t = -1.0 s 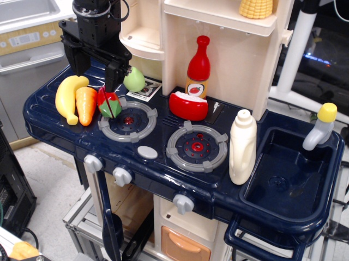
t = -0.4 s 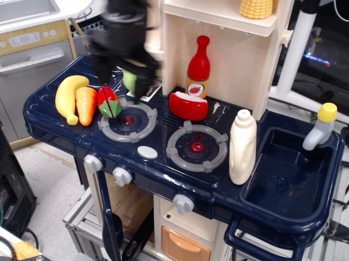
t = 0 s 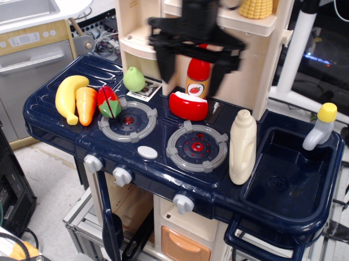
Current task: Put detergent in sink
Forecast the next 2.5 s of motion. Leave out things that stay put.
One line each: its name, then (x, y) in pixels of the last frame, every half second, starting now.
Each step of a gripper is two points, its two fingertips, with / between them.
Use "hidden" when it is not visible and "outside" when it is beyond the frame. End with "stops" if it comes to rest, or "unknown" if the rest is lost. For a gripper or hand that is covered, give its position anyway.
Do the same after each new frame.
cream detergent bottle: (242, 148) (242, 148) (238, 148) (245, 149) (256, 146) (297, 154)
black robot gripper: (166, 82)/(212, 96) (210, 102)/(260, 115) (208, 127)/(256, 139) (229, 134)/(266, 140) (241, 133)/(275, 136) (286, 141)/(320, 140)

